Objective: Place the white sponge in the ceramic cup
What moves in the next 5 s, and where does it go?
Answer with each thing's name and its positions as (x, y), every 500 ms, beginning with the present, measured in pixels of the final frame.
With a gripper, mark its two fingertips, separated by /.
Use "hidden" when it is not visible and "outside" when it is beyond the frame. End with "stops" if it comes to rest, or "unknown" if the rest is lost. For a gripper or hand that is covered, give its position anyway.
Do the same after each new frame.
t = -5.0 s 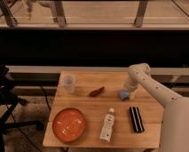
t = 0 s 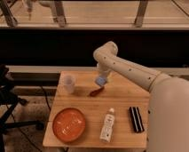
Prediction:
pale blue-white sponge: (101, 81) (98, 81) (96, 80) (93, 80) (91, 80) (88, 79) (85, 79) (83, 78) (80, 78) (78, 78) (75, 77)
robot's right gripper: (104, 79)/(100, 76) (102, 79)/(95, 74) (93, 75)/(91, 74) (87, 73)/(85, 72) (84, 73)/(82, 72) (82, 72)/(81, 72) (80, 73)/(78, 72) (77, 73)/(76, 72) (76, 73)/(74, 73) (75, 74)/(73, 73) (75, 74)/(73, 74)

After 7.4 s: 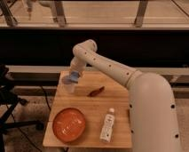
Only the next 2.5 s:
pale blue-white sponge: (74, 77) (72, 78) (70, 78) (69, 79) stops
robot's right gripper: (73, 74)/(71, 73) (71, 74)/(69, 74) (69, 75)/(67, 75) (70, 76)/(62, 75) (75, 77)/(56, 74) (75, 77)/(56, 74)

